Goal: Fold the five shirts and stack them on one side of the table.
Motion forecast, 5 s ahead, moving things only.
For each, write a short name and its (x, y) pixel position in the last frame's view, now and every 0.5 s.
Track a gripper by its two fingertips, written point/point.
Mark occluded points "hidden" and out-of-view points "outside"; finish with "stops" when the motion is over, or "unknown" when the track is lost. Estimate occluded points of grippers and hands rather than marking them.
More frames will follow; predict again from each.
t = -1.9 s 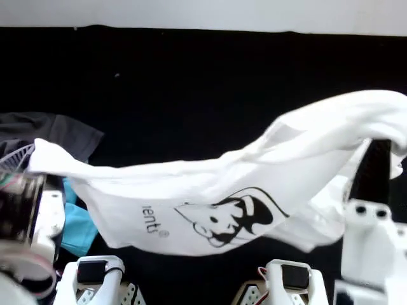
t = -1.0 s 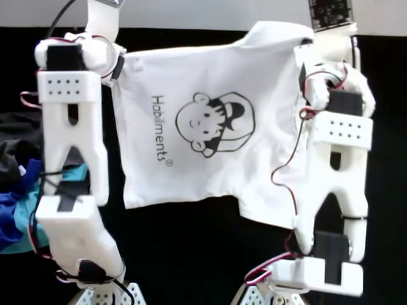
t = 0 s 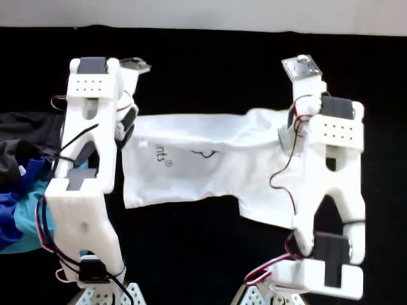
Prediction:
left gripper: (118, 147)/(121, 148) (119, 179)/(123, 180) (120, 192)/(124, 193) (120, 202)/(125, 205) (108, 184)/(123, 188) (112, 165)/(134, 170) (122, 164)/(144, 169) (126, 151)/(137, 154) (127, 134)/(132, 135) (120, 117)/(130, 117) (77, 153)/(86, 156)
right gripper: (288, 154)/(293, 154) (286, 193)/(291, 193) (295, 200)/(300, 200) (295, 203)/(300, 203) (294, 203)/(300, 203) (294, 204)/(301, 205) (293, 201)/(308, 202) (286, 163)/(300, 163) (290, 135)/(300, 135) (309, 117)/(315, 117) (323, 100)/(329, 100)

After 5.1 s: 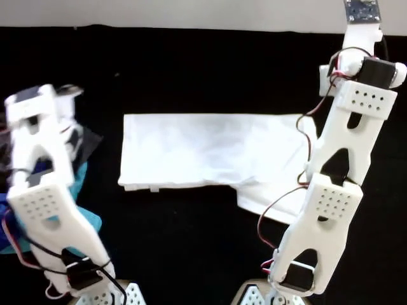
dark gray shirt: (39, 142) (31, 146) stops
left gripper: (67, 163)/(76, 166) (13, 175)/(21, 176) (58, 161)/(68, 162) (126, 177)/(130, 178) (127, 184)/(132, 184) stops
right gripper: (325, 97)/(331, 97) (284, 139)/(291, 139) (263, 200)/(271, 199) (264, 193)/(276, 191) (257, 201)/(268, 198) (259, 191)/(270, 188) (247, 210)/(255, 208) (273, 197)/(280, 196) (295, 177)/(301, 177) (308, 167)/(313, 167) (305, 132)/(310, 132)

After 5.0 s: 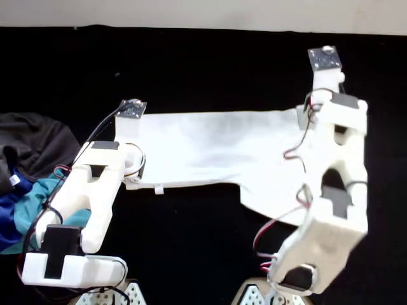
white printed t-shirt: (228, 156) (228, 154) (228, 154) (228, 154) (228, 154) (227, 154) (225, 151) (221, 148) (217, 144) (215, 142) (215, 142)
right gripper: (305, 132)/(310, 132) (306, 119)/(312, 119) (320, 109)/(326, 110) (307, 129)/(316, 128) (257, 197)/(276, 191) (246, 208)/(263, 202) (259, 193)/(266, 190) (271, 165)/(276, 164) (281, 133)/(286, 133) (286, 118)/(292, 118) (282, 127)/(290, 126)

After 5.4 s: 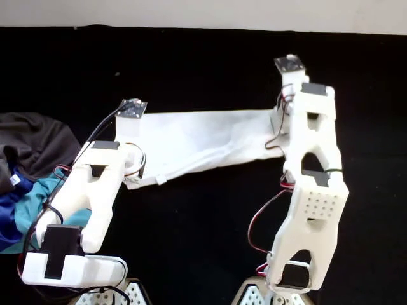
right gripper: (279, 133)/(288, 132) (249, 139)/(257, 138) (220, 146)/(226, 144) (217, 153)/(224, 151) (215, 161)/(221, 159) (212, 169)/(218, 167) (262, 164)/(269, 163) (296, 161)/(302, 161) (300, 159)/(306, 159) (299, 152)/(305, 152) (294, 178)/(300, 179)

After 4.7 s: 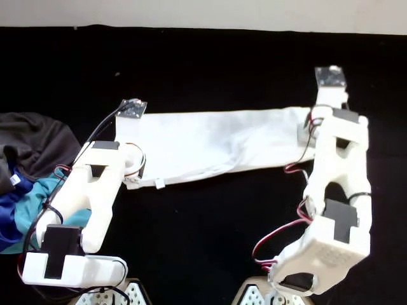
white printed t-shirt: (216, 144) (216, 144) (216, 144) (216, 144) (216, 144) (216, 144) (193, 145) (183, 144) (208, 142) (213, 142) (209, 141)
left gripper: (128, 183)/(133, 184) (128, 183)/(133, 184) (128, 181)/(134, 181) (126, 174)/(137, 175) (116, 160)/(142, 160) (119, 157)/(149, 159) (111, 153)/(117, 155) (115, 141)/(119, 143) (180, 152)/(184, 153) (193, 152)/(197, 154) (179, 142)/(183, 143)
right gripper: (305, 147)/(310, 147) (289, 194)/(295, 194) (277, 228)/(283, 229) (275, 237)/(281, 238) stops

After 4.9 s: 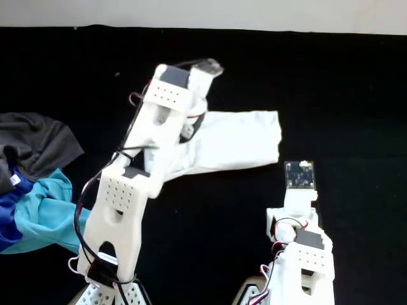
white printed t-shirt: (209, 141) (213, 141) (218, 140) (225, 139) (231, 138) (231, 137) (229, 139) (230, 140) stops
left gripper: (177, 142)/(181, 143) (190, 143)/(194, 145) (205, 141)/(209, 143) (224, 133)/(228, 134) (242, 127)/(246, 129) (246, 130)/(250, 132) (210, 115)/(215, 117) (216, 118)/(221, 119) (222, 120)/(227, 122) (226, 119)/(231, 121) (225, 115)/(233, 118)
right gripper: (274, 239)/(280, 240) (274, 239)/(280, 240) (274, 239)/(280, 240) (274, 239)/(280, 240) (274, 239)/(280, 240) (274, 239)/(280, 240) (275, 239)/(282, 240) (280, 240)/(287, 241) (286, 240)/(292, 242) (289, 240)/(295, 242) (289, 240)/(295, 241)

